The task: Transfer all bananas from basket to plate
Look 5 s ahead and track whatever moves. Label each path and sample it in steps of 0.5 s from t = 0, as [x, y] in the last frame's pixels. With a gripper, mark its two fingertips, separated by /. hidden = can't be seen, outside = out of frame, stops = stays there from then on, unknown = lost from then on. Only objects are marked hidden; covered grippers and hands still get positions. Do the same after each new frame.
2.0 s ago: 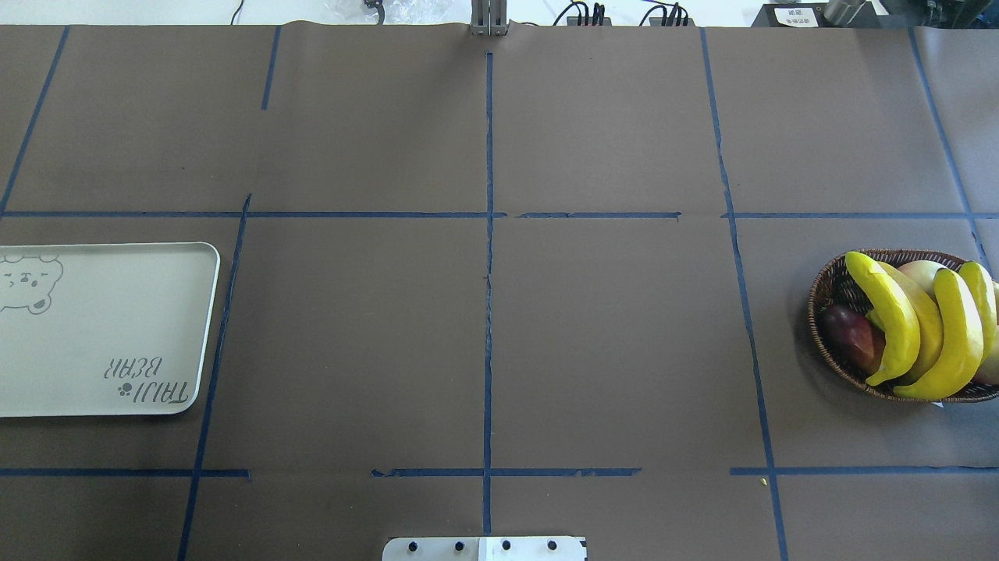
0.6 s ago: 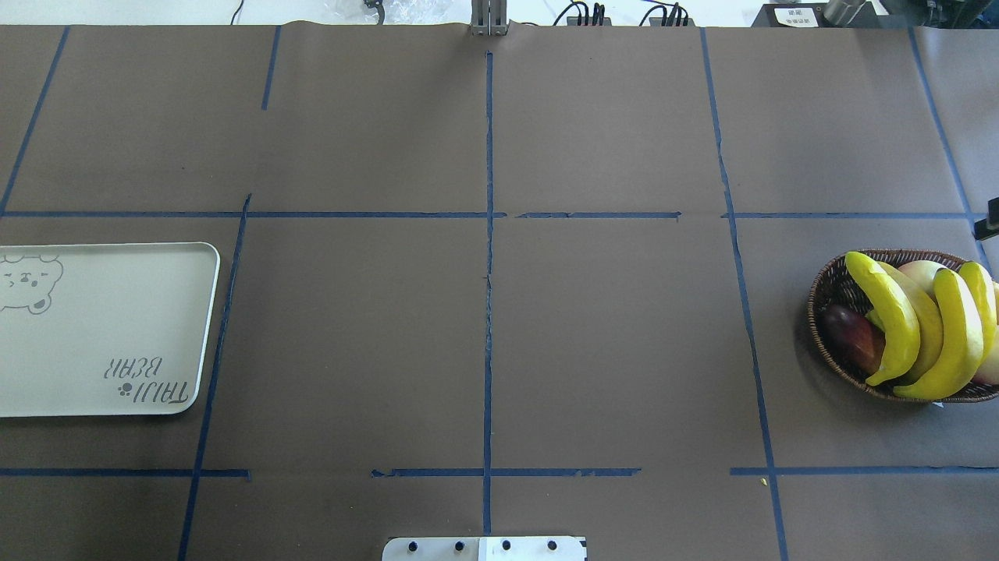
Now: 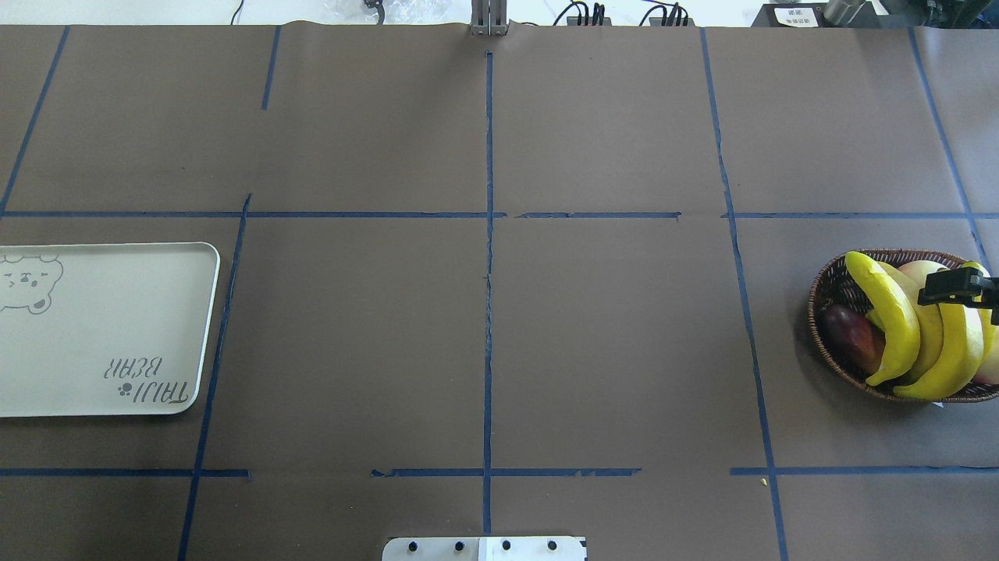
curved yellow banana: [949, 338] [949, 338] [949, 338] [948, 338] [946, 336] [960, 328] [971, 315] [946, 274] [780, 207] [682, 199] [573, 210]
bright yellow banana: [890, 315] [890, 315] [890, 315] [890, 315] [803, 315] [783, 316] [780, 318] [780, 318] [780, 318] [780, 318] hidden
robot's left gripper: outside outside outside outside outside outside outside outside outside outside [103, 150]/[157, 147]
robot's right gripper: [921, 298]/[989, 316] [923, 330]/[987, 344] [925, 344]/[980, 356] [929, 351]/[972, 360] [936, 350]/[968, 357] [962, 346]/[995, 352] [973, 318]/outside [909, 260]/[941, 268] [762, 216]/[792, 219] [640, 217]/[670, 217] [541, 231]/[572, 233]

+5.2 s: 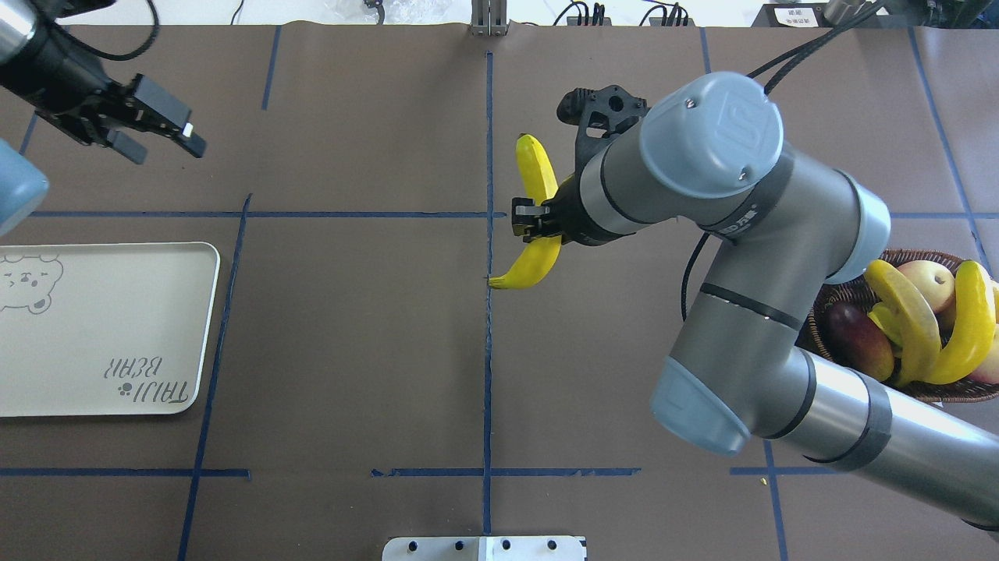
curved yellow banana: [534, 215] [482, 223] [432, 231] [427, 234] [422, 238] [421, 238] [417, 241] [374, 239] [257, 232] [156, 272] [39, 313]
robot's left gripper: [156, 159]/[212, 153] [258, 162]/[314, 143] [361, 190]/[416, 165] [392, 205]/[449, 179] [407, 209]/[459, 184] [422, 207]/[451, 193] [425, 206]/[446, 196] [397, 200]/[416, 190] [254, 194]/[272, 182] [111, 253]/[130, 244] [37, 279]/[59, 271]
robot's right gripper: [517, 237]/[547, 239] [450, 247]/[480, 252] [422, 250]/[453, 255] [414, 252]/[445, 258] [411, 253]/[442, 258] [411, 253]/[442, 258] [402, 250]/[452, 259] [423, 219]/[491, 235] [512, 175]/[579, 191] [620, 145]/[686, 153] [686, 133]/[753, 136]

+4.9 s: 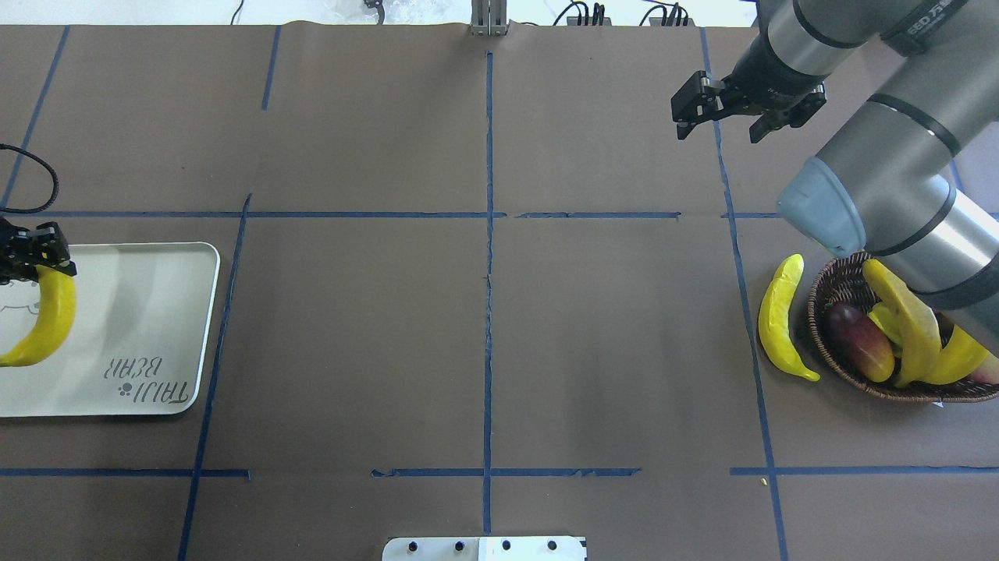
curved yellow banana: [47, 313] [19, 313] stops
bright yellow banana: [780, 318] [780, 318] [780, 318] [780, 318] [780, 318] [780, 318] [780, 318] [780, 318] [776, 318] [742, 281] [658, 239]
robot's left gripper: [52, 278]/[73, 269] [11, 284]/[33, 277] [1, 287]/[33, 279] outside/[33, 246] outside/[51, 207] [5, 212]/[61, 195] [5, 212]/[61, 195] [5, 212]/[61, 195] [5, 211]/[61, 195] [6, 212]/[61, 195] [38, 199]/[90, 181]
robot's right gripper: [680, 135]/[747, 137] [690, 132]/[756, 134] [691, 134]/[757, 136] [704, 163]/[770, 163] [714, 261]/[780, 262] [732, 314]/[795, 314] [741, 333]/[797, 332] [746, 336]/[794, 335] [753, 334]/[779, 334] [725, 298]/[752, 299] [624, 239]/[651, 246]

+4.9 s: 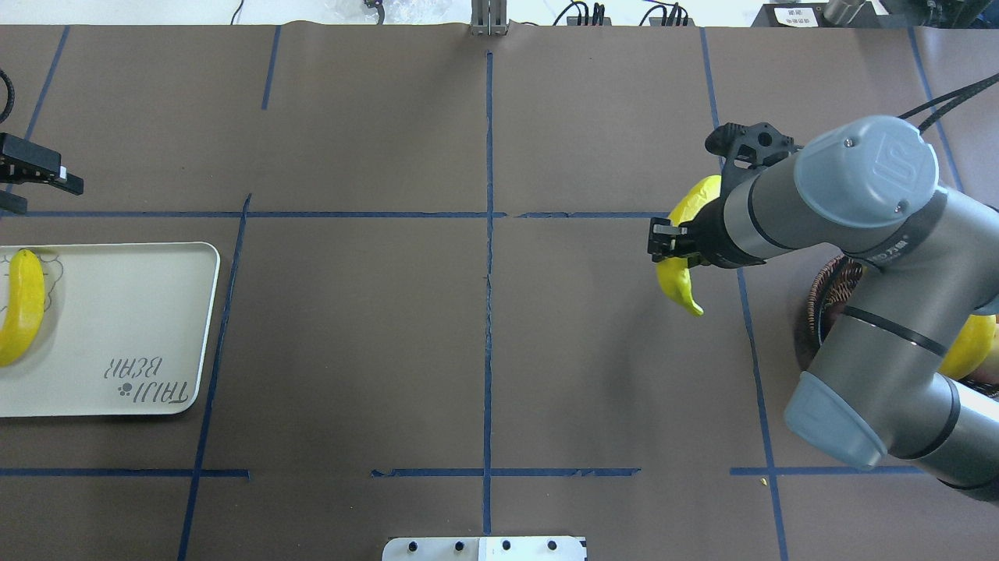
bright yellow banana: [681, 243] [589, 229] [533, 245] [482, 254] [448, 261] [441, 266] [440, 268] [440, 268] [440, 268] [434, 262] [381, 239]
robot's left gripper: [28, 205]/[80, 187] [108, 160]/[158, 132] [241, 160]/[292, 133] [317, 174]/[371, 151] [374, 212]/[430, 195] [402, 222]/[459, 207] [420, 234]/[473, 222] [442, 249]/[474, 243] [445, 250]/[467, 246] [440, 245]/[463, 239] [393, 224]/[415, 217]
robot's right gripper: [646, 249]/[672, 255] [562, 237]/[587, 245] [504, 257]/[530, 264] [454, 275]/[480, 278] [422, 284]/[449, 285] [417, 290]/[445, 290] [416, 290]/[444, 291] [416, 290]/[444, 291] [416, 289]/[443, 290] [406, 275]/[469, 279] [454, 228]/[519, 239]

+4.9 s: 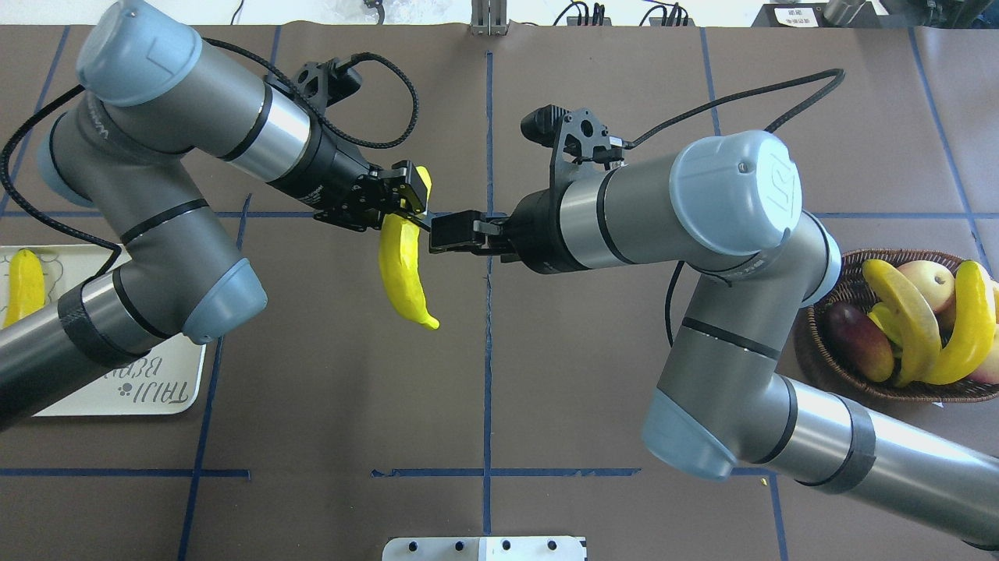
bright yellow banana: [404, 249] [299, 204] [215, 189] [133, 201] [19, 236] [23, 262] [28, 288] [26, 301] [21, 305] [43, 314] [48, 316]
robot's left gripper: [411, 232]/[433, 225] [293, 183]/[314, 173] [203, 172]/[224, 162] [109, 186]/[132, 183] [11, 222]/[42, 225] [14, 269]/[46, 274] [18, 282]/[48, 287] [19, 279]/[48, 285] [9, 278]/[39, 285] outside/[56, 280] [9, 248]/[83, 267]
robot's right gripper: [437, 241]/[502, 251] [515, 192]/[579, 207] [584, 167]/[650, 177] [650, 149]/[719, 151] [679, 148]/[750, 147] [681, 149]/[751, 149] [680, 150]/[750, 150] [678, 151]/[749, 150] [678, 151]/[748, 150] [677, 150]/[747, 149] [685, 146]/[756, 145]

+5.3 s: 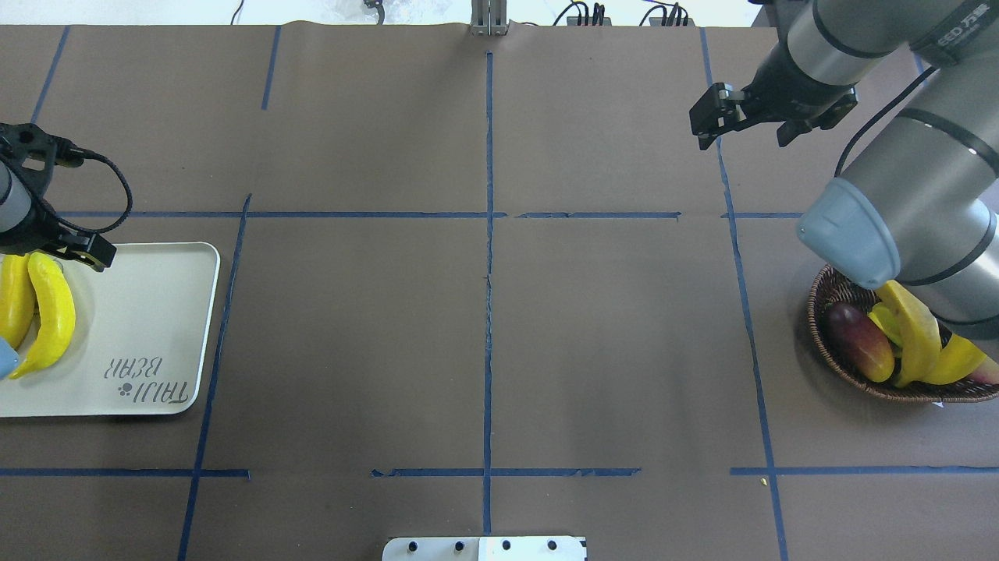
darker yellow banana: [910, 318] [910, 318] [910, 318] [910, 318] [910, 318] [910, 318] [910, 318] [916, 308] [910, 275] [810, 200] [704, 179]
robot's left gripper: [29, 246]/[101, 261] [46, 224]/[114, 231] [115, 197]/[183, 200] [144, 202]/[211, 206] [144, 202]/[212, 207] [143, 203]/[211, 208] [142, 204]/[210, 209] [142, 205]/[210, 209] [145, 204]/[213, 208] [171, 205]/[238, 208] [256, 202]/[317, 191]
robot's right gripper: [723, 144]/[795, 136] [818, 178]/[888, 162] [878, 235]/[943, 219] [894, 284]/[959, 272] [882, 320]/[945, 307] [888, 332]/[945, 321] [894, 338]/[930, 330] [899, 327]/[926, 321] [903, 277]/[931, 270] [786, 209]/[814, 207] [657, 202]/[684, 206]

